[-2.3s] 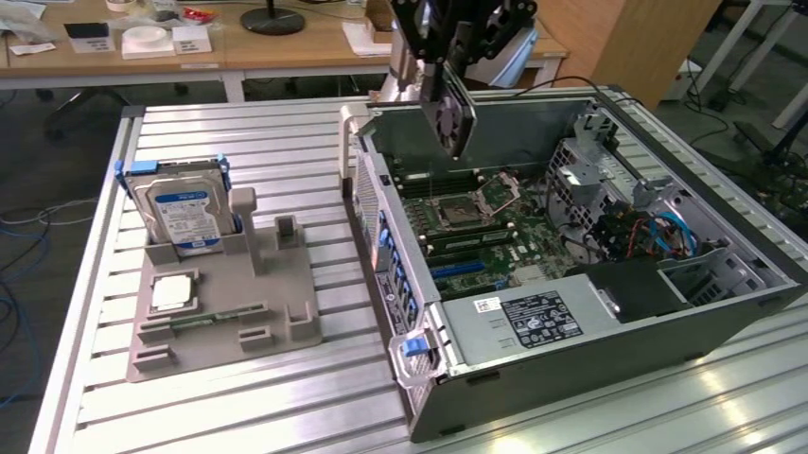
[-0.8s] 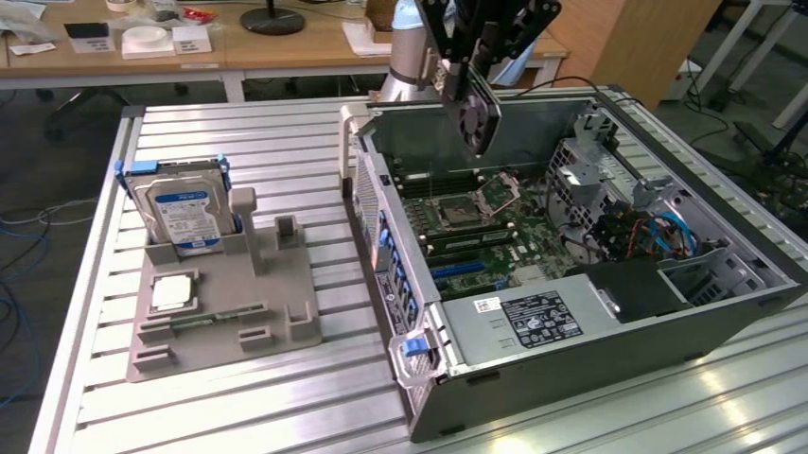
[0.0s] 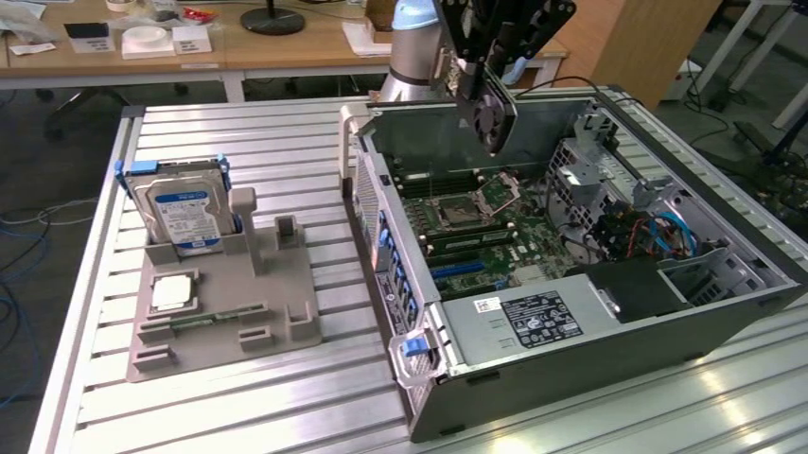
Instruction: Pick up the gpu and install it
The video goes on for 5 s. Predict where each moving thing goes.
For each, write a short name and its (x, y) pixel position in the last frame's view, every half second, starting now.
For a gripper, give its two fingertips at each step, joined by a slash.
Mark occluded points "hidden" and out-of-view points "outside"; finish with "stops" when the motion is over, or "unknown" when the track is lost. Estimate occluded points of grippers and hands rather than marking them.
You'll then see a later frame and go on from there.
graphics card: (486, 105) (498, 105) (506, 105) (513, 105) (517, 105) (524, 106) (535, 107) (544, 107) (551, 107) (559, 106) (563, 106)
gripper: (484, 94)/(469, 94) (495, 93)/(480, 94) (504, 94)/(490, 94) (509, 94)/(494, 95) (514, 95)/(499, 96) (521, 96)/(506, 96) (533, 96)/(519, 96) (548, 96)/(534, 97) (562, 96)/(549, 97) stops

